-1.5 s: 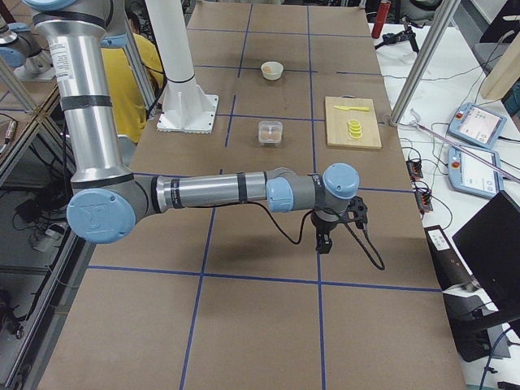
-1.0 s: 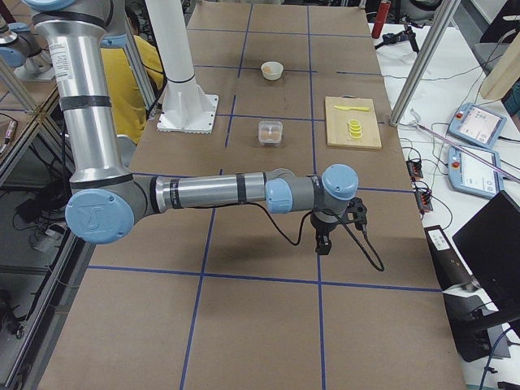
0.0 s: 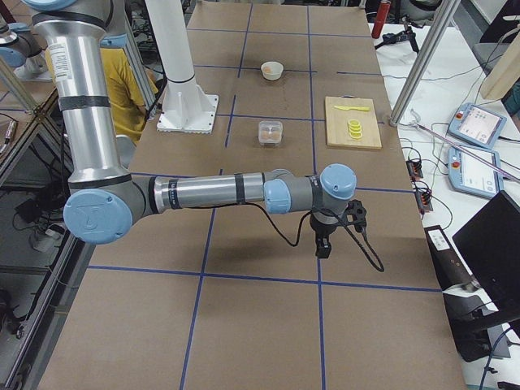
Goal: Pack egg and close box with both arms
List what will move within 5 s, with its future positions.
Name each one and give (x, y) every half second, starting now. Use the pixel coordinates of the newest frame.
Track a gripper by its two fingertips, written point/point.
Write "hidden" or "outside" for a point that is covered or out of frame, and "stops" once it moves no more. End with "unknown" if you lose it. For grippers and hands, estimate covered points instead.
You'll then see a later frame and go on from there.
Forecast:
robot's left gripper: outside outside (294, 7)/(295, 12) (286, 28)/(291, 33) (278, 46)/(287, 52) (273, 53)/(281, 60) (268, 57)/(274, 65) (269, 59)/(274, 68) stops

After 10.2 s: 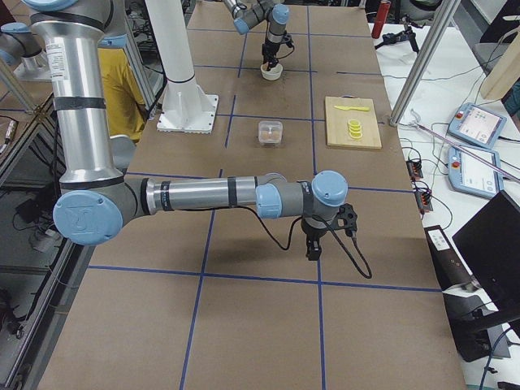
brown egg: (269, 67) (276, 71) (282, 76) (283, 85) (278, 99) (274, 110) (269, 120) (267, 123) stops
robot's left gripper: (264, 63)/(267, 69) (268, 61)/(272, 66) (275, 68)/(279, 73) (283, 83)/(286, 87) (276, 99)/(276, 103) (272, 114)/(271, 118) (269, 120)/(268, 124) (267, 121)/(266, 125) stops
robot's right gripper: (306, 229)/(310, 256) (306, 228)/(309, 255) (305, 225)/(308, 252) (302, 222)/(306, 248) (301, 219)/(305, 245) stops

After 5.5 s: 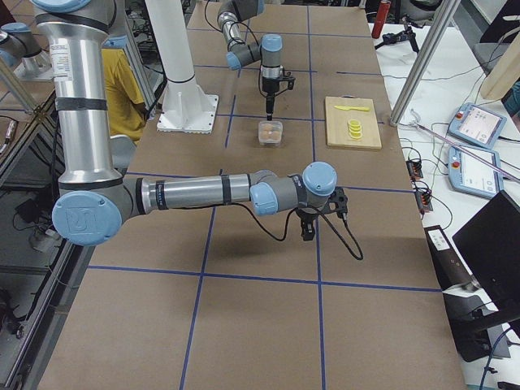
robot's left gripper: (269, 114)/(267, 120) (284, 85)/(282, 90) (304, 52)/(301, 57) (312, 35)/(308, 41) (313, 33)/(308, 39) (313, 32)/(308, 38) (313, 28)/(308, 35) (315, 10)/(309, 18) outside outside outside
robot's right gripper: (300, 211)/(304, 236) (301, 190)/(302, 213) (288, 172)/(288, 176) (272, 148)/(272, 148) (276, 137)/(276, 137) (277, 131)/(277, 131) (283, 133)/(283, 133) (295, 167)/(295, 168) (294, 197)/(296, 211) (298, 201)/(303, 226) (294, 205)/(300, 230)

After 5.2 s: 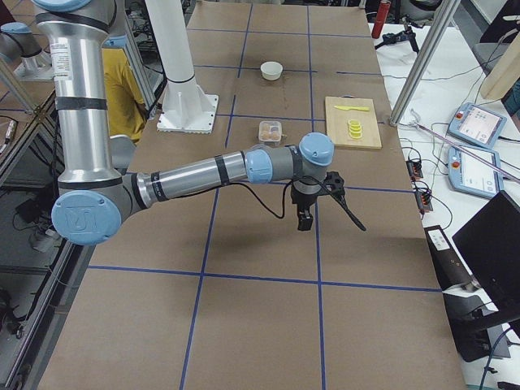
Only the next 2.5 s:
robot's right gripper: (295, 205)/(301, 229) (296, 212)/(302, 237) (298, 221)/(303, 248) (300, 223)/(305, 249) (303, 220)/(308, 247) (305, 216)/(311, 242)

